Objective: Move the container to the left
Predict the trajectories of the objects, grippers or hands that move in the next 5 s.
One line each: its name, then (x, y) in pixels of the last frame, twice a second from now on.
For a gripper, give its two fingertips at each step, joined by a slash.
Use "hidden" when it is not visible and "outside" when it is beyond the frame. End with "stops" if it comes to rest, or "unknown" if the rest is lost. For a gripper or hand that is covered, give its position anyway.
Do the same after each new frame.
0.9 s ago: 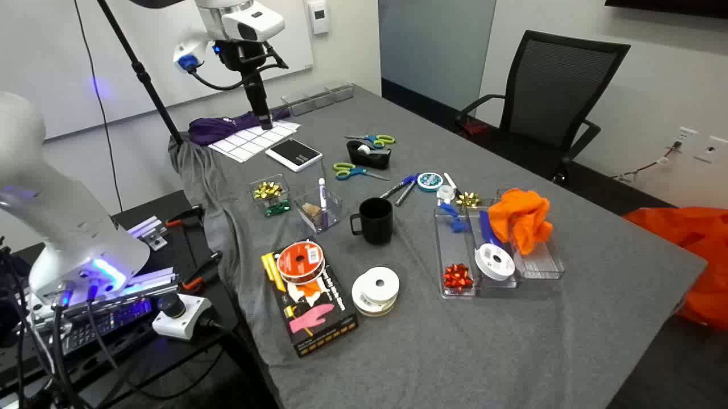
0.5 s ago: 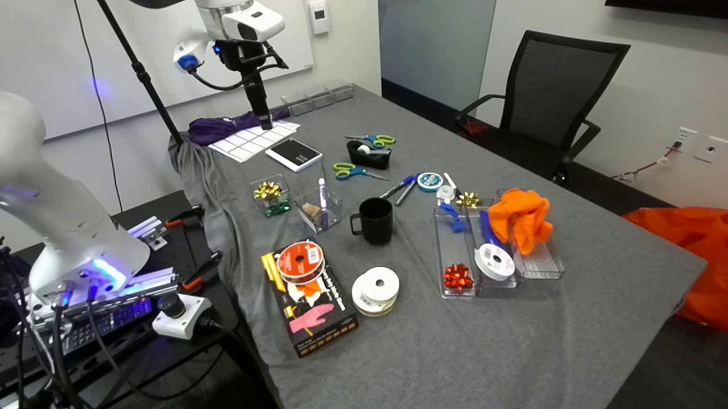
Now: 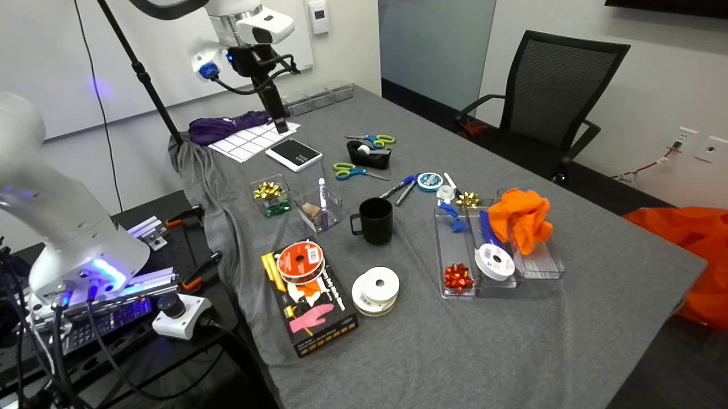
clear plastic container with small items: (318, 210) (318, 210) (318, 210) (318, 210) (319, 210) (319, 210) (320, 210) (322, 208) (325, 206) (329, 204) (328, 185)
gripper: (285, 130)/(273, 113) (303, 151)/(280, 138) (317, 155)/(286, 150) (317, 154)/(286, 150) (319, 175)/(291, 168) (330, 195)/(304, 185) (340, 220)/(317, 208) (342, 224)/(330, 217) (338, 221)/(336, 220) (338, 205)/(337, 205) (337, 190)/(336, 189)

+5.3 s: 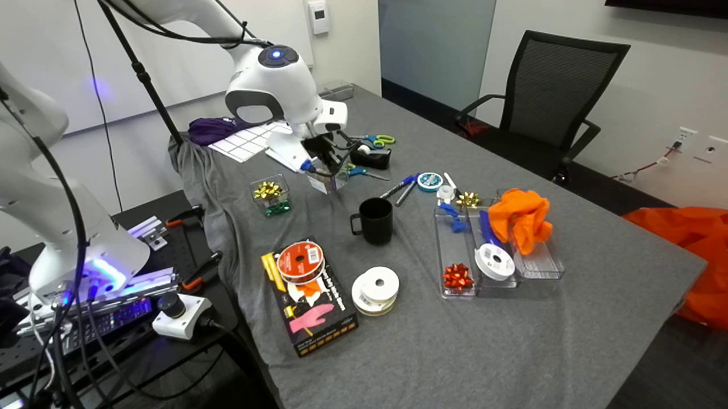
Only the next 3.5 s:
clear plastic container with small items: (328, 173) (315, 153) (302, 136) (295, 139) (299, 150) (304, 163) stops
gripper: (335, 173)/(334, 173) (323, 147)/(322, 147) (311, 134)/(310, 133) (302, 135)/(301, 134) (305, 140)/(304, 140) (310, 141)/(302, 136) (314, 141)/(297, 130) unknown

